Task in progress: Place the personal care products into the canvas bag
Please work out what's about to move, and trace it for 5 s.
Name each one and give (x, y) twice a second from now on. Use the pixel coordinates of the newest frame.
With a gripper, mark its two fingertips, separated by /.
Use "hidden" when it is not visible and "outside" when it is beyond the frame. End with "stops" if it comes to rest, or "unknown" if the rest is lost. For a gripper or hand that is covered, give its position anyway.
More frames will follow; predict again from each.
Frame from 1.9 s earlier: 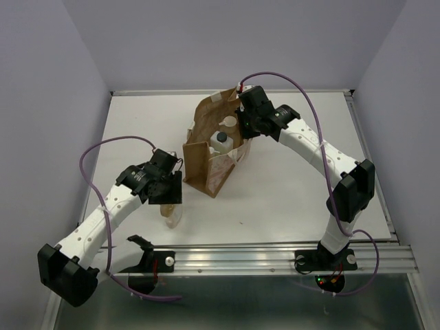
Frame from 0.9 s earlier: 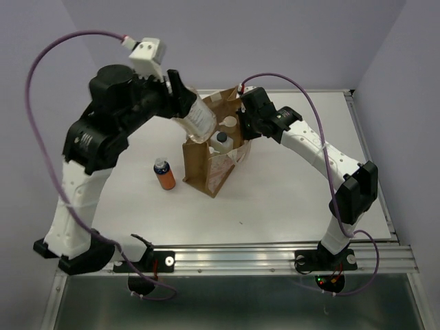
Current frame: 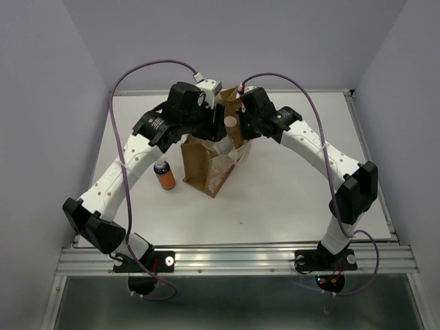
clear bottle with white label: (220, 142) (220, 149) hidden hidden hidden (218, 157) stops
robot's left gripper: (212, 128)/(226, 133) (219, 139)/(233, 143) (217, 145)/(231, 150) (218, 148)/(231, 152) (217, 148)/(232, 151) (211, 149)/(230, 154) (207, 142)/(230, 147) (186, 121)/(213, 122) (142, 156)/(166, 150) (150, 167)/(173, 162) (155, 172)/(170, 168)

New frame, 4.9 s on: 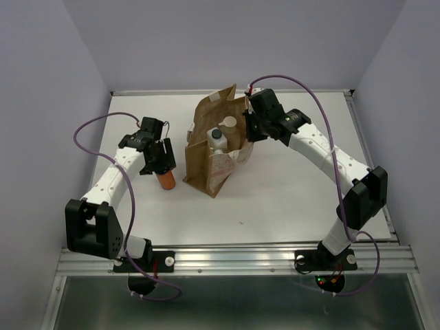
orange bottle with dark top: (164, 175) (163, 173) (171, 119) (211, 114) (230, 110) (227, 107) (224, 103) (228, 103) (230, 110) (229, 115) (228, 116)
robot's left gripper: (153, 172)/(171, 168) (153, 169)/(169, 165) (149, 90)/(168, 86) (212, 106)/(228, 108) (221, 100)/(237, 103) (216, 98)/(233, 100) (214, 93)/(231, 96) (221, 87)/(237, 90) (223, 101)/(238, 104) (224, 110)/(238, 113) (225, 108)/(245, 111)

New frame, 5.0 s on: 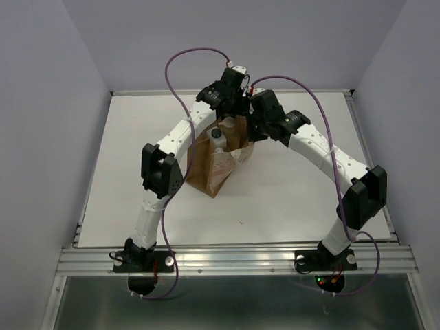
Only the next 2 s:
robot's left gripper: (225, 107)/(245, 111) (218, 85)/(242, 88) (145, 76)/(176, 71) (138, 143)/(163, 135) (139, 139)/(163, 130)
robot's right gripper: (248, 136)/(248, 136) (244, 133)/(249, 132) (237, 115)/(262, 112) (289, 141)/(316, 147) (292, 145)/(319, 152)

